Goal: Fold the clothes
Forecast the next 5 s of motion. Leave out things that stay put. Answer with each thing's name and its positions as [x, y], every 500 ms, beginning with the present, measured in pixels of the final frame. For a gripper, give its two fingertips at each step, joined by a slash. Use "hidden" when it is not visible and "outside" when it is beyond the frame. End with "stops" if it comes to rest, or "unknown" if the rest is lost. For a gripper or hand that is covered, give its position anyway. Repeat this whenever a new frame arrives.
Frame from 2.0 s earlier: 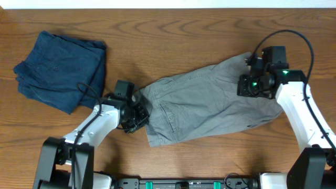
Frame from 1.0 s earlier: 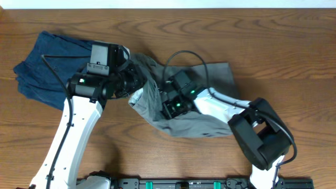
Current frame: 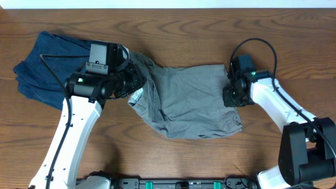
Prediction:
grey shorts: [186, 99] [189, 97] [189, 99] [189, 100] [188, 101] [189, 102] [194, 107] [202, 106] [210, 104] [225, 111] [203, 87]
robot's left gripper: [145, 79]/[146, 78] [163, 74]/[163, 74] [193, 84]/[194, 84] [195, 85]/[202, 82] [160, 64]/[168, 61] [156, 86]/[164, 84] [159, 114]/[166, 113] [160, 93]/[179, 92] [172, 81]/[193, 85] [194, 99]/[207, 103] [186, 84]/[186, 84]
robot's right gripper: [230, 102]/[232, 102] [226, 108]/[227, 108] [215, 111]/[216, 110] [216, 113]/[219, 113] [230, 76]/[233, 77] [196, 122]/[198, 122] [216, 128]/[220, 128] [241, 91]/[250, 92] [230, 94]/[241, 96] [230, 95]/[240, 97] [235, 99]/[245, 101]

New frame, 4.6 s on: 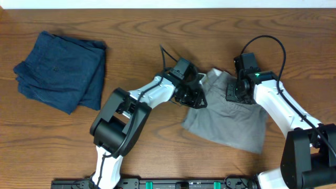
grey shorts: [228, 112] [192, 81] [85, 55] [62, 57] [65, 57] [68, 60] [68, 62] [67, 62] [62, 62] stops
robot's left gripper: [202, 104]/[207, 105] [172, 72]/[172, 72] [48, 48]/[49, 47] [35, 77]/[40, 71] [27, 67]/[42, 46] [27, 59]/[41, 39] [52, 88]/[62, 68] [51, 64]/[62, 45] [117, 57]/[140, 51] [110, 55]/[135, 50] [107, 72]/[132, 67]
robot's right gripper: [230, 95]/[240, 97] [239, 100]/[249, 102] [242, 101]/[251, 104] [242, 102]/[252, 104] [241, 102]/[252, 104] [241, 102]/[252, 105] [241, 103]/[252, 106] [238, 102]/[255, 106] [226, 94]/[245, 100] [225, 96]/[245, 102] [225, 101]/[245, 107]

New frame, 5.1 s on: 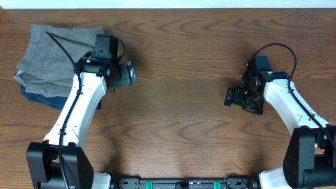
robot's left gripper: [106, 86]/[131, 81] [107, 104]/[134, 101] [98, 112]/[127, 110] [90, 118]/[120, 115] [90, 119]/[120, 117] [90, 120]/[120, 117] [90, 120]/[120, 117] [90, 120]/[120, 117] [90, 120]/[120, 117] [90, 120]/[120, 117] [83, 128]/[113, 123]
robot's right gripper: [226, 105]/[246, 111] [233, 96]/[254, 103] [251, 93]/[278, 100] [253, 110]/[282, 118] [253, 111]/[281, 119] [249, 112]/[277, 116] [241, 108]/[268, 107] [239, 107]/[268, 103] stops

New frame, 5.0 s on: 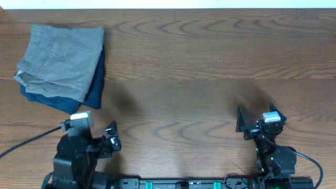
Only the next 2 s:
robot's left gripper: [84, 127]/[115, 122] [84, 129]/[110, 122] [86, 110]/[112, 104] stops

